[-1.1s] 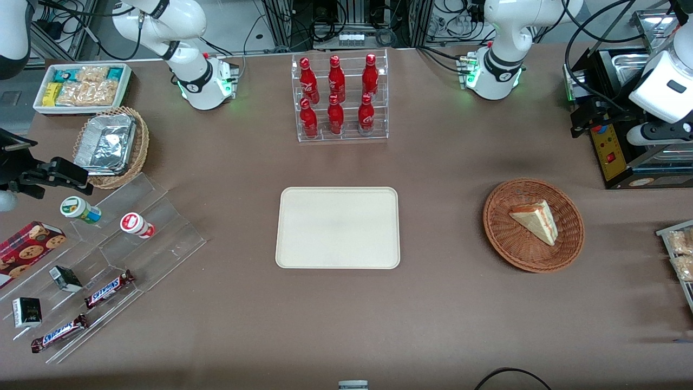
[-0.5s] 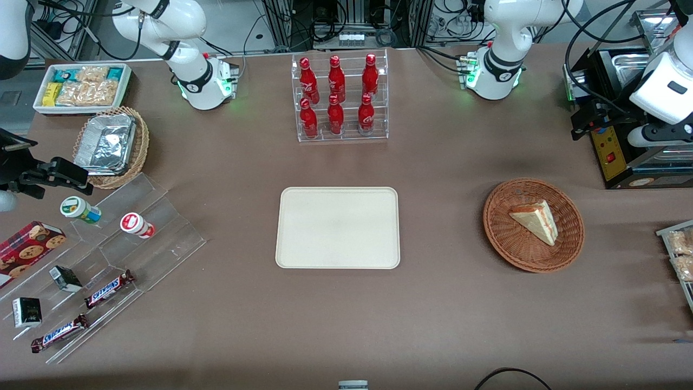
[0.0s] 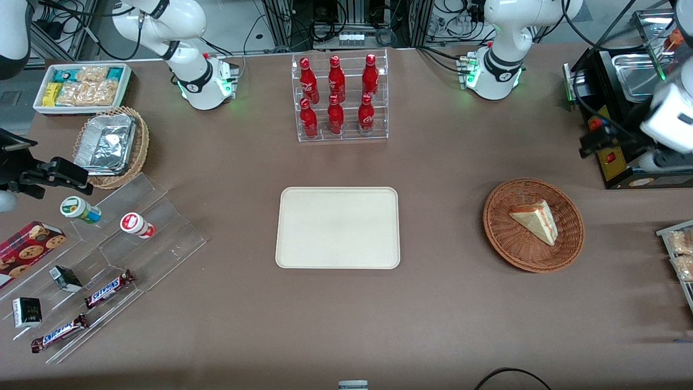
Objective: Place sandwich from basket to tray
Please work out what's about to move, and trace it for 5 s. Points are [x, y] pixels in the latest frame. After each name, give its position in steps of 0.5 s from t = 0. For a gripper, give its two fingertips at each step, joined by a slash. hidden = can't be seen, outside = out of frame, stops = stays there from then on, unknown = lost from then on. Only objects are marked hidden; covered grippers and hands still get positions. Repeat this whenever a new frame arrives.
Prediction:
triangular sandwich: [536, 221] [536, 221] [536, 221] [536, 221] [536, 221] [536, 221] [532, 223] [510, 231] [459, 232] [406, 230] [364, 228]
gripper: [583, 154]/[626, 149] [589, 192]/[623, 176] [576, 221]/[598, 200] [552, 227]/[569, 204] [539, 229]/[554, 207] [530, 225]/[544, 206] [531, 222]/[540, 211] [511, 226]/[522, 219] [446, 226]/[459, 222] [382, 223]/[396, 222] [360, 218]/[372, 219]

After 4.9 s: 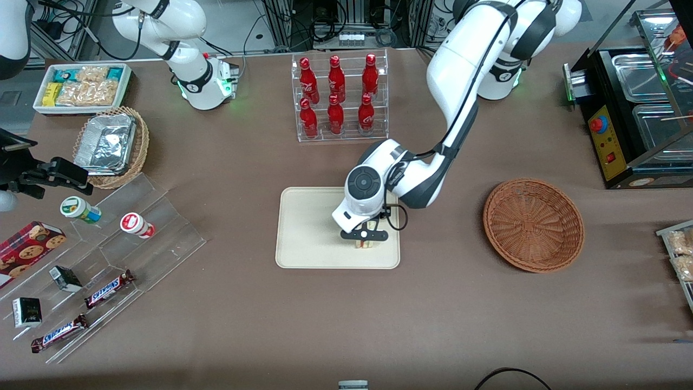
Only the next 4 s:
gripper: [361, 218]/[373, 218] [359, 223]/[372, 223] [356, 226]/[380, 225] [424, 228]/[459, 221] [496, 211]/[532, 201] [547, 163]/[588, 156] [571, 149]/[615, 145] [571, 153]/[617, 149] [568, 152]/[612, 150]

